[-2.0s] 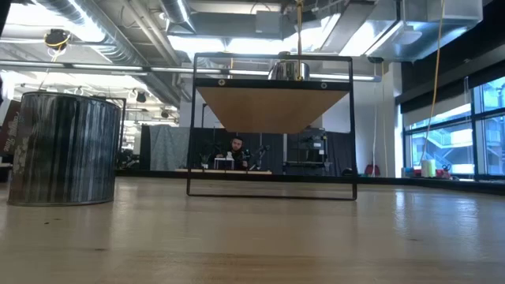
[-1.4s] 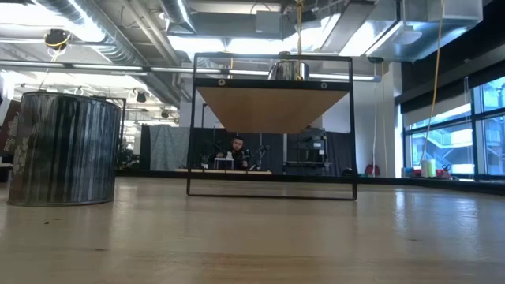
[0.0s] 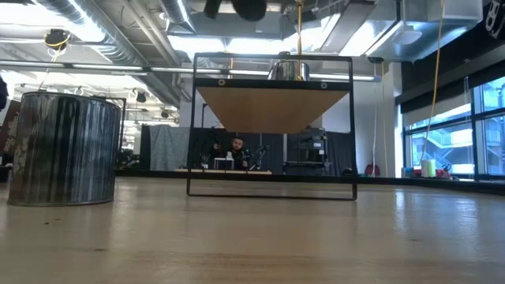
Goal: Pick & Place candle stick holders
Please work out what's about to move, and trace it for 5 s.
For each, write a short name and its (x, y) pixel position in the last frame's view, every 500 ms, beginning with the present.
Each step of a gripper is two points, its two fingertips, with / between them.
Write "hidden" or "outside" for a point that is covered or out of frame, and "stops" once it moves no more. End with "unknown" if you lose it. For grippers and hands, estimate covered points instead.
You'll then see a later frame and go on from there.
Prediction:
brass candlestick holder: hidden hidden (218, 32) (215, 25) (220, 30) (233, 36) (239, 35) (241, 41) (245, 48) stops
robot's left gripper: outside (244, 22)/(245, 21) (226, 45)/(226, 45) (223, 37)/(223, 37) (228, 45)/(228, 44) (243, 54)/(243, 54) (250, 51)/(250, 50) (251, 63)/(251, 62) (256, 74)/(256, 74) (257, 76)/(257, 76) (258, 79)/(258, 78)
robot's right gripper: outside outside outside outside outside outside outside (387, 5)/(394, 25) (383, 1)/(390, 22) stops

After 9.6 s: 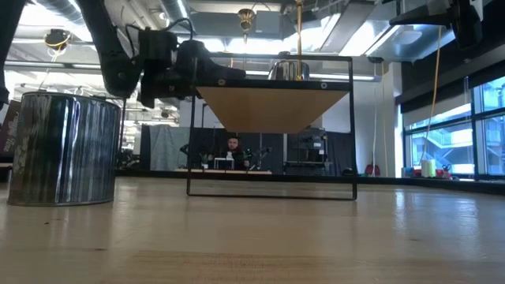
metal candle tin with tag: (65, 149) (65, 149) (65, 149) (65, 149) (65, 149) (65, 149) (81, 149) (122, 150) (163, 150) (188, 150) (200, 150)
robot's left gripper: (249, 80)/(246, 74) (228, 87)/(225, 81) (211, 76)/(209, 64) (201, 39)/(198, 20) outside (134, 28)/(140, 13) (56, 110)/(57, 110) (70, 133)/(70, 133) (150, 152)/(150, 152) (192, 130)/(192, 130) (206, 114)/(206, 114)
robot's right gripper: (383, 2)/(390, 23) (383, 2)/(390, 23) (382, 5)/(389, 25) (384, 1)/(390, 24) (386, 4)/(392, 28) (398, 1)/(399, 27) outside/(395, 14) outside/(392, 14) (413, 6)/(410, 37) (456, 57)/(448, 84) (462, 62)/(452, 88)

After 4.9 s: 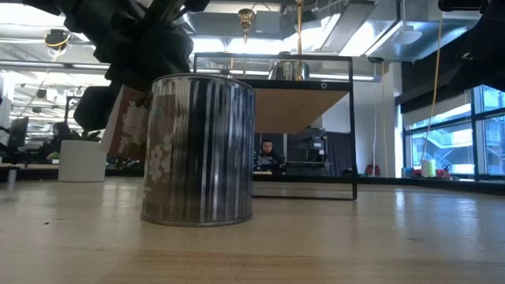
metal candle tin with tag: (200, 150) (200, 150) (201, 150) (202, 150) (205, 151) (252, 151) (291, 151) (308, 151) stops
robot's left gripper: (205, 115)/(205, 114) (213, 79)/(213, 79) (124, 38)/(124, 38) (60, 88)/(60, 88) (149, 94)/(149, 94) (199, 93)/(199, 93) (243, 96)/(243, 96) (253, 91)/(253, 91) (233, 52)/(233, 52) outside (133, 26)/outside
robot's right gripper: (463, 62)/(453, 89) (458, 58)/(450, 86) (414, 41)/(416, 69) (399, 45)/(405, 71) (399, 65)/(407, 92) (396, 59)/(404, 88) (396, 58)/(403, 87) (396, 58)/(403, 87) (396, 58)/(404, 87) (400, 59)/(407, 89) (409, 61)/(416, 92)

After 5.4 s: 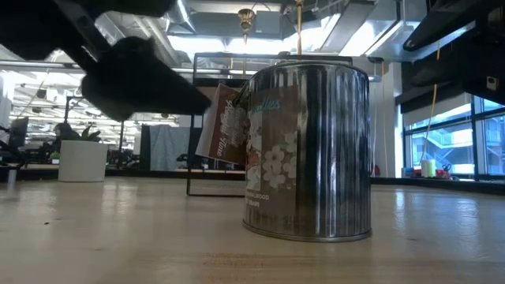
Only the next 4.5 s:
metal candle tin with tag: (308, 151) (308, 151) (308, 151) (308, 151) (308, 151) (308, 151) (310, 151) (320, 151) (331, 151) (339, 151)
robot's left gripper: (204, 103)/(163, 8) (156, 123)/(58, 3) (137, 105)/outside (183, 111)/(138, 34) (215, 135)/(189, 136) (227, 135)/(229, 113) (253, 142)/(260, 136) (294, 125)/(309, 106) (302, 129)/(317, 106) (359, 139)/(405, 120)
robot's right gripper: (407, 51)/(414, 85) (408, 50)/(415, 84) (408, 52)/(415, 85) (408, 52)/(415, 85) (403, 51)/(410, 84) (398, 51)/(405, 83) (410, 72)/(418, 108) (373, 94)/(385, 130) (352, 79)/(364, 116) (359, 70)/(370, 112)

